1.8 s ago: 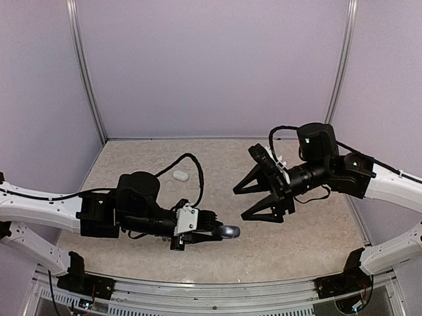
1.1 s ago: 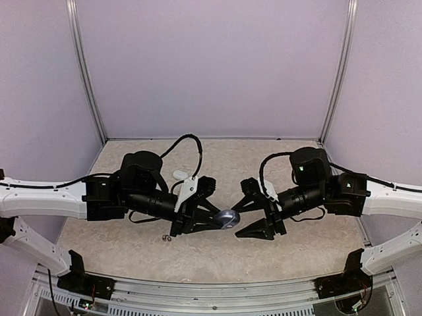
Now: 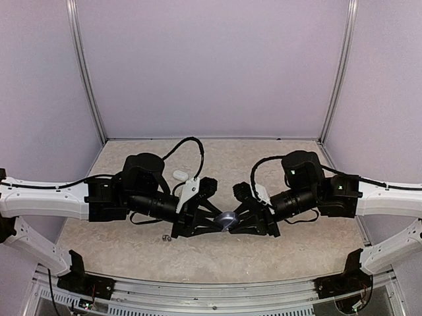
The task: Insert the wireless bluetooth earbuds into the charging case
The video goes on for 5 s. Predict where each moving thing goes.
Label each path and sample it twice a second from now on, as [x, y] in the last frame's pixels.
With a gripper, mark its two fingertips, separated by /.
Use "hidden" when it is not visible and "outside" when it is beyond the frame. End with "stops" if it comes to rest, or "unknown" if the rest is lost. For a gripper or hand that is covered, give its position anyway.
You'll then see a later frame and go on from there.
purple charging case: [227, 221] [228, 215] [234, 210] [241, 204] [243, 203] [244, 204] [244, 205] [244, 205] [245, 205] [246, 207] [240, 204]
shiny purple earbud: hidden [177, 230] [177, 230] [177, 230] [177, 230] [177, 230] [178, 230] [182, 229] [188, 226] [202, 207] [216, 206]
robot's left gripper: [222, 215]/[221, 228] [217, 198]/[220, 215] [205, 178]/[213, 195] [173, 190]/[185, 195] [158, 218]/[167, 219] [167, 223]/[174, 224] [170, 229]/[177, 230] [180, 228]/[184, 229] [184, 226]/[187, 227] [200, 203]/[202, 205] [214, 200]/[216, 203]
robot's right gripper: [230, 231]/[229, 221] [232, 224]/[231, 214] [237, 225]/[237, 215] [244, 217]/[245, 207] [244, 219]/[245, 209] [245, 219]/[246, 209] [246, 219]/[247, 209] [246, 218]/[247, 208] [246, 218]/[247, 208] [247, 219]/[249, 209] [239, 213]/[242, 203]

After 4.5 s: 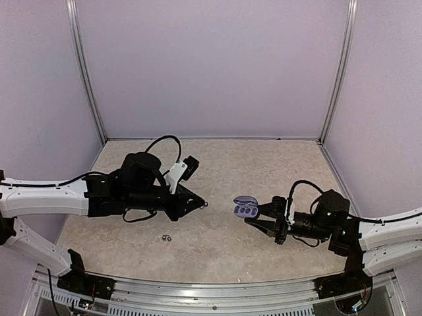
purple charging case: [246, 207] [240, 204] [235, 202] [233, 201] [233, 200] [235, 199] [233, 198] [233, 197] [233, 196] [240, 189] [246, 183]
shiny purple earbud: [204, 205] [216, 206] [223, 206] [226, 205] [227, 204] [227, 203] [225, 200] [226, 197] [228, 197] [220, 206] [212, 214]
robot's left gripper: [200, 201]/[203, 203] [214, 200]/[216, 203] [221, 201]/[224, 203] [221, 200]/[224, 203] [222, 198]/[227, 202] [223, 196]/[227, 199] [222, 195]/[225, 198] [223, 192]/[227, 194] [223, 192]/[230, 196] [208, 187]/[214, 189] [196, 213]/[211, 218]
robot's right gripper: [246, 219]/[249, 209] [238, 212]/[242, 203] [233, 212]/[236, 203] [231, 213]/[234, 204] [231, 211]/[235, 202] [232, 211]/[236, 202] [230, 212]/[234, 203] [230, 207]/[235, 199] [230, 207]/[235, 198] [234, 201]/[239, 194] [242, 194]/[248, 187]

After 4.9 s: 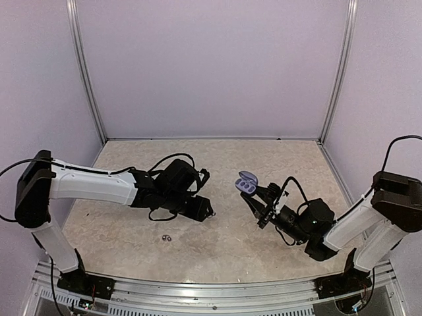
purple charging case: [247, 182] [246, 185] [245, 187] [245, 189] [244, 191] [243, 194] [242, 196] [242, 198] [241, 201] [240, 203] [240, 205]
shiny purple earbud: [212, 215] [214, 214] [216, 213] [219, 212] [221, 211] [223, 210] [226, 209] [228, 208] [230, 207] [233, 206] [234, 206]
robot's left gripper: [198, 208]/[211, 212] [196, 215]/[212, 219] [201, 221]/[209, 224] [208, 219]/[214, 224] [208, 222]/[213, 226] [210, 224]/[212, 226] [209, 218]/[211, 220] [220, 195]/[222, 196] [225, 198]/[227, 200] [229, 201]/[231, 202] [230, 203]/[232, 204]
robot's right gripper: [243, 193]/[249, 186] [241, 201]/[245, 194] [243, 203]/[248, 196] [244, 203]/[249, 196] [244, 203]/[249, 195] [245, 203]/[250, 195] [244, 205]/[248, 197] [240, 211]/[245, 203] [239, 213]/[243, 205] stops

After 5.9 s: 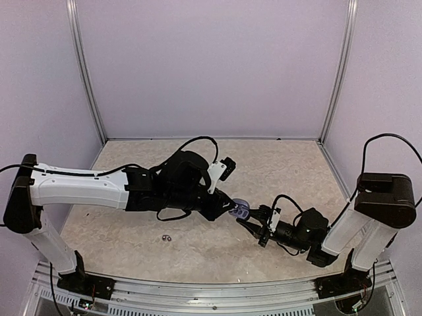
purple charging case: [239, 209] [240, 209] [240, 208] [241, 204] [240, 206] [238, 207] [238, 207] [241, 206] [247, 204] [253, 199] [258, 195]
shiny purple earbud: [234, 209] [235, 208] [235, 207] [235, 206] [234, 207] [233, 208] [233, 208] [227, 211] [212, 217] [206, 220] [206, 220]
robot's left gripper: [229, 202]/[234, 205] [229, 203]/[234, 206] [230, 201]/[235, 205] [229, 202]/[234, 205] [228, 202]/[234, 206] [227, 201]/[234, 206] [225, 202]/[232, 207] [225, 196]/[234, 202] [205, 198]/[213, 204] [190, 204]/[197, 208] [195, 207]/[201, 211]
robot's right gripper: [237, 220]/[241, 212] [237, 221]/[241, 213] [238, 219]/[242, 212] [239, 216]/[243, 208] [238, 216]/[243, 208] [236, 219]/[240, 211] [236, 219]/[240, 211] [236, 219]/[240, 211] [241, 213]/[245, 206] [251, 208]/[255, 201] [255, 207]/[259, 200]

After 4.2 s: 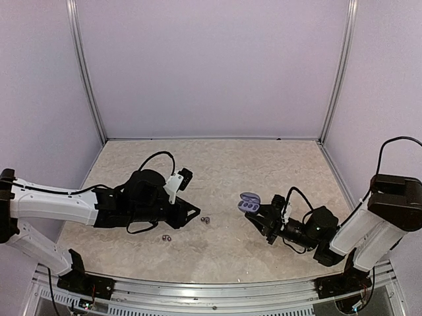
purple charging case: [249, 203] [256, 196] [259, 195] [259, 195] [262, 193] stops
shiny purple earbud: [206, 220] [206, 220] [206, 220] [206, 223] [205, 226] [196, 232] [189, 238] [188, 239] [187, 239] [188, 239] [188, 234]
robot's left gripper: [192, 207]/[199, 211] [191, 195]/[198, 199] [198, 211]/[202, 216] [206, 215]/[208, 220] [204, 222]/[206, 226] [195, 225]/[197, 229] [185, 233]/[189, 237] [180, 229]/[184, 237] [181, 232]/[184, 241] [183, 237]/[186, 245] [185, 238]/[186, 241]
robot's right gripper: [247, 213]/[251, 206] [253, 206]/[258, 199] [255, 207]/[260, 200] [256, 206]/[260, 199] [258, 205]/[262, 198] stops

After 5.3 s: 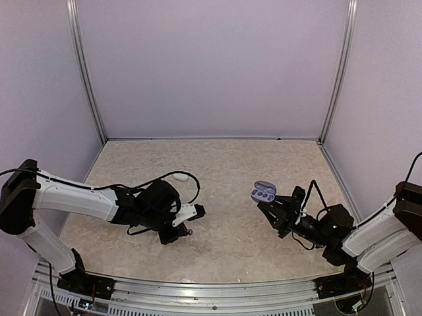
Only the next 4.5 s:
purple charging case: [264, 192] [254, 205] [250, 201] [249, 201] [248, 203] stops
shiny purple earbud: [189, 232] [227, 195] [246, 199] [253, 202] [252, 203] [252, 206] stops
robot's left gripper: [185, 231]/[186, 234] [222, 194]/[223, 198] [243, 202]/[245, 206] [249, 200]/[250, 204] [246, 199]/[249, 206] [244, 200]/[248, 212] [231, 202]/[236, 217] [243, 195]/[244, 198] [253, 200]/[254, 202] [255, 207]/[255, 208]
robot's right gripper: [260, 203]/[264, 196] [252, 217]/[255, 209] [247, 208]/[251, 201] [244, 213]/[247, 206] stops

